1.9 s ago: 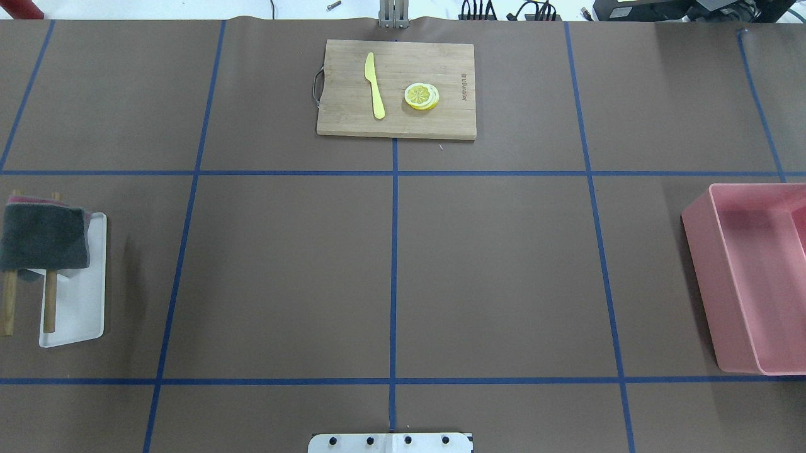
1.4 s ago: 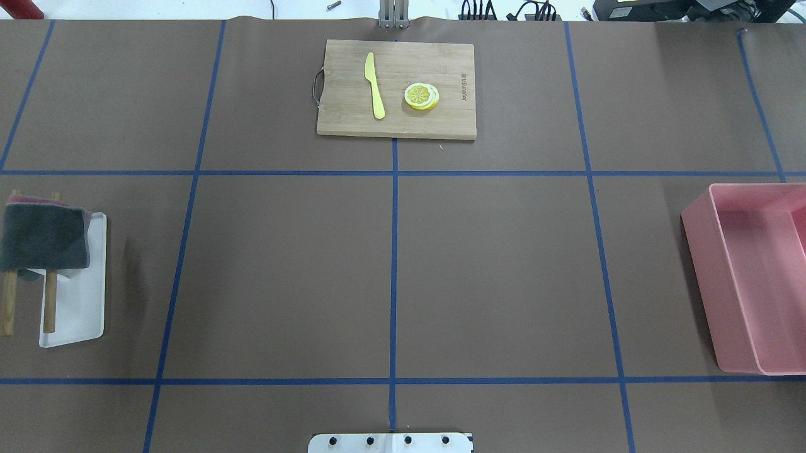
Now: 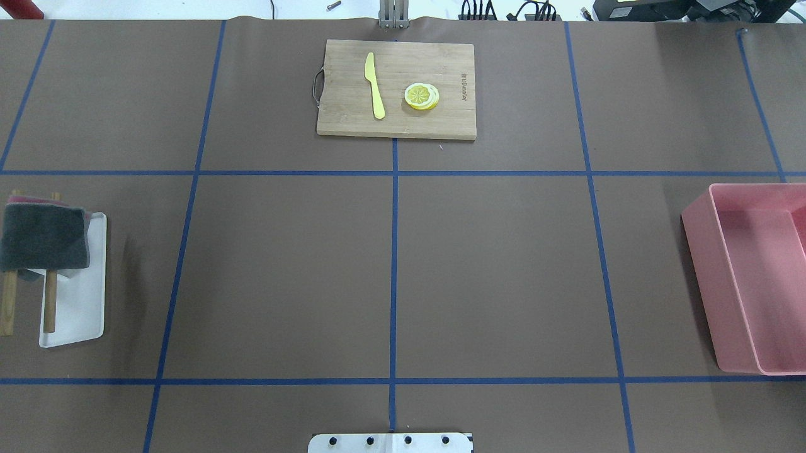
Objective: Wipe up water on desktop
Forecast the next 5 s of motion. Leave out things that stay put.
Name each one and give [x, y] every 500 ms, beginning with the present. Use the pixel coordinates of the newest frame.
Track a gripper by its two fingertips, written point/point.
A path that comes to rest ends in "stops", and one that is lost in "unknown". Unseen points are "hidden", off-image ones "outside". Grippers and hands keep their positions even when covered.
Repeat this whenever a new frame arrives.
dark grey cloth: [44, 238] [44, 238] [44, 238] [44, 238] [44, 238] [44, 238] [44, 238] [44, 238] [42, 236] [36, 229] [35, 162]
robot's left gripper: outside outside outside outside outside/[5, 222] outside/[7, 225] outside/[8, 226] outside/[8, 227] [3, 224]/[3, 225] outside [11, 135]/[11, 135]

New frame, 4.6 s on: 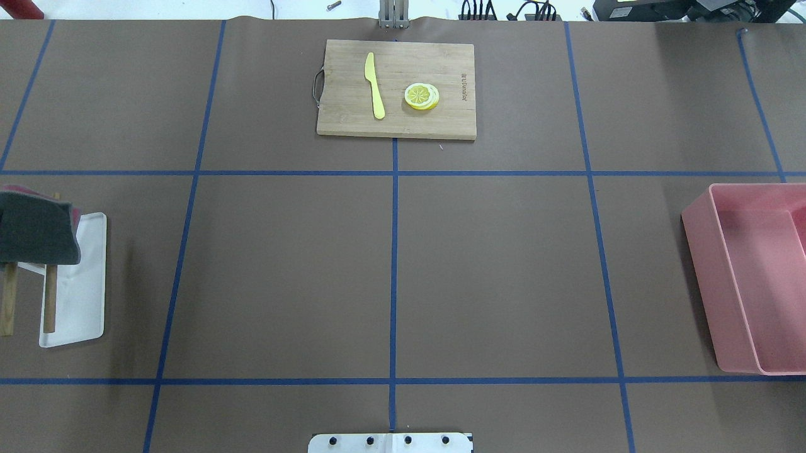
dark grey cloth: [35, 228] [41, 157] [108, 107] [210, 126] [312, 144] [365, 164] [384, 184] [401, 201] [403, 203] [406, 205] [416, 211]
robot's left gripper: outside [16, 125]/[16, 125] [83, 69]/[84, 69] [196, 74]/[197, 74] [305, 101]/[306, 101] [362, 137]/[362, 137] [382, 155]/[382, 155] [388, 162]/[389, 161] [392, 165]/[392, 165] [389, 167]/[390, 167] [347, 176]/[376, 157]
robot's right gripper: outside [805, 145]/outside [707, 144]/[751, 129] [567, 151]/[610, 126] [450, 186]/[494, 156] [406, 210]/[449, 179] [407, 211]/[439, 186] [409, 209]/[437, 188] [418, 201]/[429, 193] [427, 195]/[428, 194] [430, 184]/[431, 183]

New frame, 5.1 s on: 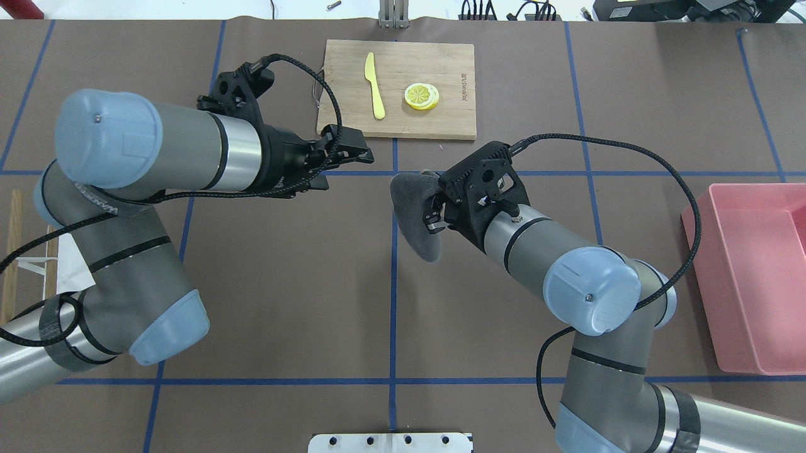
dark grey cloth: [418, 213] [437, 192] [447, 188] [457, 192] [474, 211] [491, 230] [527, 239] [564, 237] [567, 238] hidden hidden
robot's left gripper: [329, 175]/[365, 153] [241, 128]/[288, 118] [117, 81]/[176, 96] outside/[8, 82] outside outside outside stops
robot's right gripper: [432, 178]/[433, 178] [449, 156]/[450, 156] [462, 153]/[463, 152] [475, 160]/[476, 159] [502, 177]/[503, 177] [538, 206]/[539, 206] [574, 230]/[575, 230] [657, 225]/[659, 225] [560, 205]/[561, 204] [449, 218]/[450, 218] [407, 237]/[408, 237]

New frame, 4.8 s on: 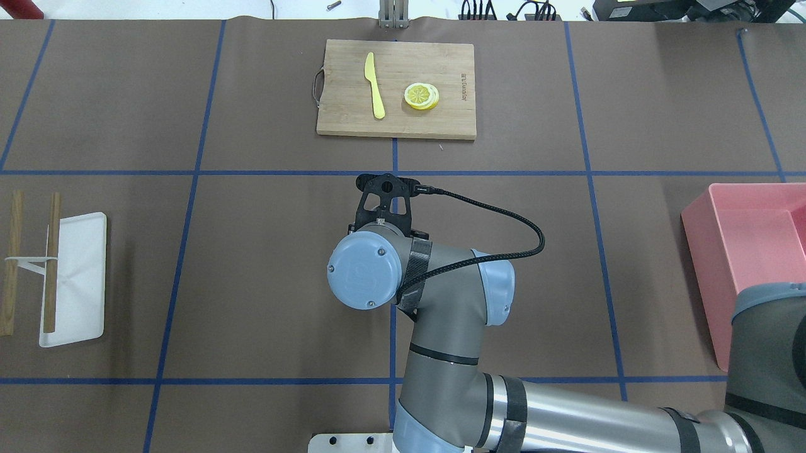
dark grey cloth: hidden [441, 250] [526, 268] [575, 275] hidden hidden [400, 263] [467, 232] [538, 200] [493, 202] [449, 205]
robot's right gripper: [395, 231]/[396, 231] [473, 250]/[474, 250] [582, 268]/[583, 268] [657, 272]/[659, 272] [555, 259]/[557, 258] [449, 265]/[450, 265] [417, 259]/[418, 259] [517, 220]/[518, 220] [634, 190]/[635, 190] [595, 181]/[597, 181] [485, 185]/[486, 185]

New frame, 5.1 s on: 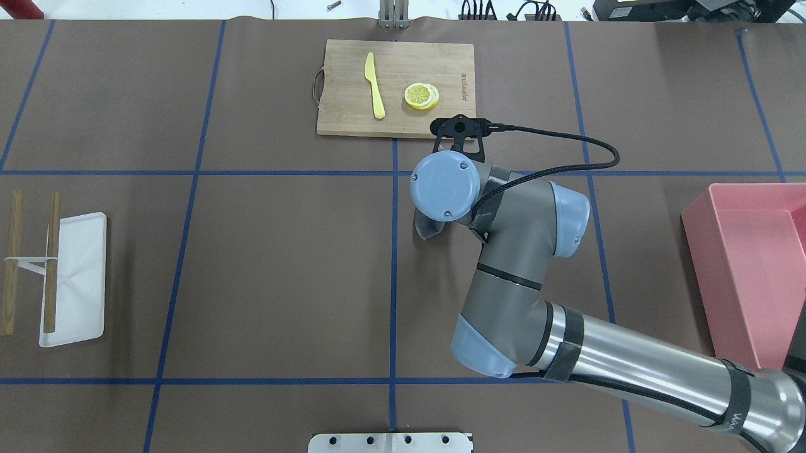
dark grey cloth: [440, 205] [517, 206] [595, 207] [672, 208] [763, 255] [778, 268] [786, 277] [786, 289] [777, 292] [768, 293] [768, 293]
robot's right gripper: [467, 187]/[468, 187] [424, 178]/[425, 178] [538, 151]/[539, 151] [714, 193]/[716, 193] outside outside outside outside outside outside outside

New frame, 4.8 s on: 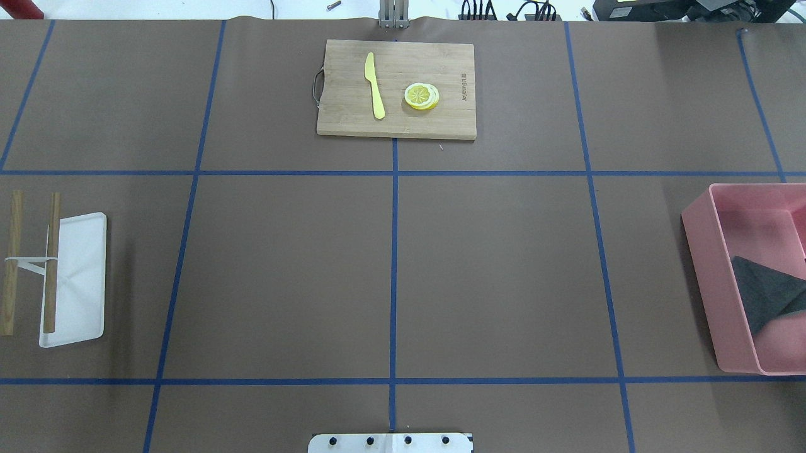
robot's right gripper: outside [803, 210]/outside outside outside outside outside outside outside stops

